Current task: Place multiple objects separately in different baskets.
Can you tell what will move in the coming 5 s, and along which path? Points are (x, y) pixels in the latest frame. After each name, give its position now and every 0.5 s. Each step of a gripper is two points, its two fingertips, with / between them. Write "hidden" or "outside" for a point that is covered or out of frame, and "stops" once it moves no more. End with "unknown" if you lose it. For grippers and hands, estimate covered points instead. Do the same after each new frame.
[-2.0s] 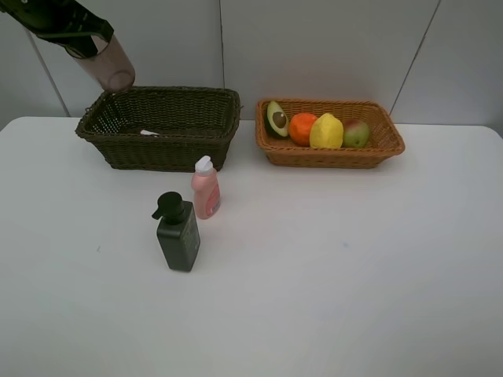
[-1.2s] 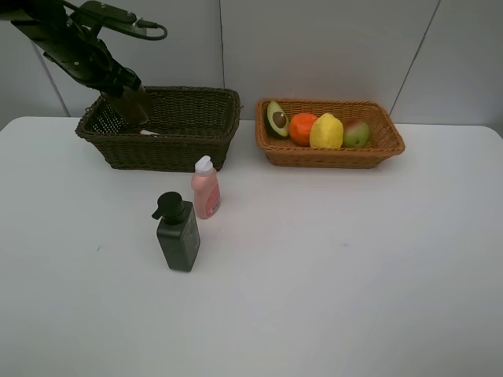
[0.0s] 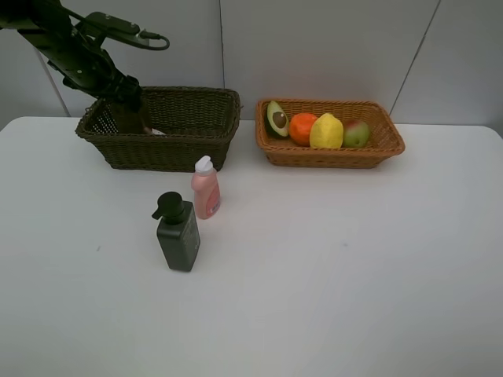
black gripper: (132, 110)/(140, 102) (134, 114)/(141, 105) (131, 115)/(138, 107) (124, 102)/(163, 97) (174, 123)/(214, 133) (182, 136)/(226, 152) (181, 158)/(225, 175) (181, 173)/(223, 192) (181, 181)/(223, 198) (185, 183)/(218, 198) (189, 184)/(213, 196)

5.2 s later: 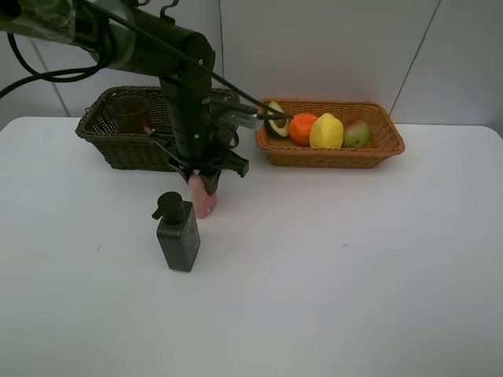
pink bottle with white cap: (202, 189) (196, 151) (188, 101) (180, 58) (177, 61) (177, 81) (182, 106) (189, 123) stops
black gripper: (191, 185)/(211, 196) (184, 145)/(205, 158) (175, 93)/(197, 108) (167, 47)/(189, 64) (164, 50)/(186, 65) (165, 70)/(186, 84) (162, 78)/(189, 97) (156, 74)/(193, 99) (156, 74)/(193, 99) (156, 75)/(194, 100) (160, 76)/(203, 94)

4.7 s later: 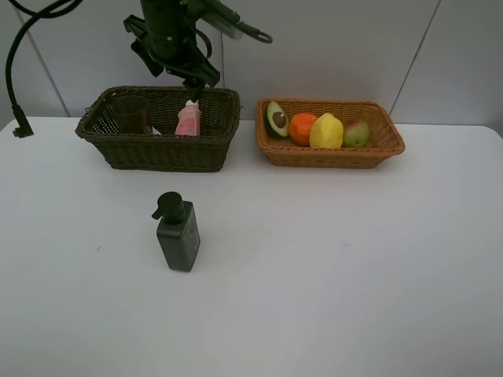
dark green pump bottle: (178, 232) (178, 232) (178, 232) (178, 232) (178, 232) (178, 232) (178, 232) (178, 232) (175, 232) (167, 229) (167, 229)
black gripper: (156, 76)/(194, 101) (164, 76)/(210, 88) (172, 94)/(223, 101) (155, 132)/(207, 144) (146, 170)/(199, 181) (137, 209)/(192, 219) (132, 232)/(187, 241) (132, 232)/(187, 241) (134, 233)/(182, 242) (140, 239)/(168, 244) (139, 239)/(167, 245)

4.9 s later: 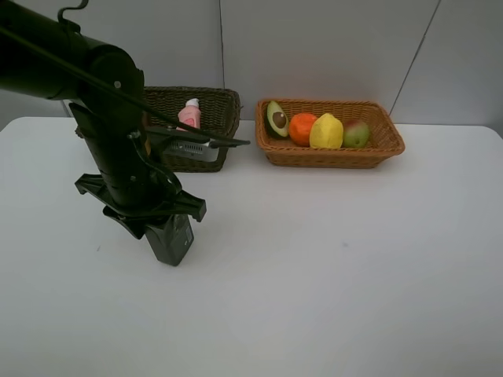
translucent brown cup: hidden hidden hidden hidden (131, 118) (131, 118) (131, 118) (131, 118) (131, 118) (123, 119) (120, 120)
dark green pump bottle: (167, 229) (166, 227) (166, 211) (168, 155) (153, 85) (144, 68) (153, 89) (161, 101) (163, 105) (174, 114) (178, 119)
black gripper: (139, 239)/(167, 245) (138, 235)/(167, 242) (138, 212)/(167, 221) (140, 155)/(168, 165) (128, 79)/(154, 89) (124, 60)/(147, 71) (139, 79)/(161, 88) (149, 89)/(170, 97) (151, 92)/(173, 101) (143, 87)/(180, 103) (139, 83)/(182, 103)

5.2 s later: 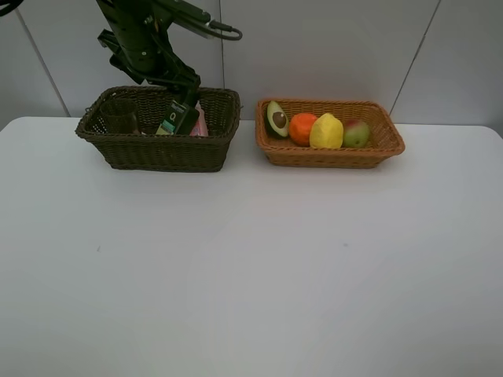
black gripper: (139, 83)/(182, 103) (131, 76)/(175, 97) (100, 50)/(151, 74) (42, 46)/(106, 72) outside outside outside outside outside outside outside

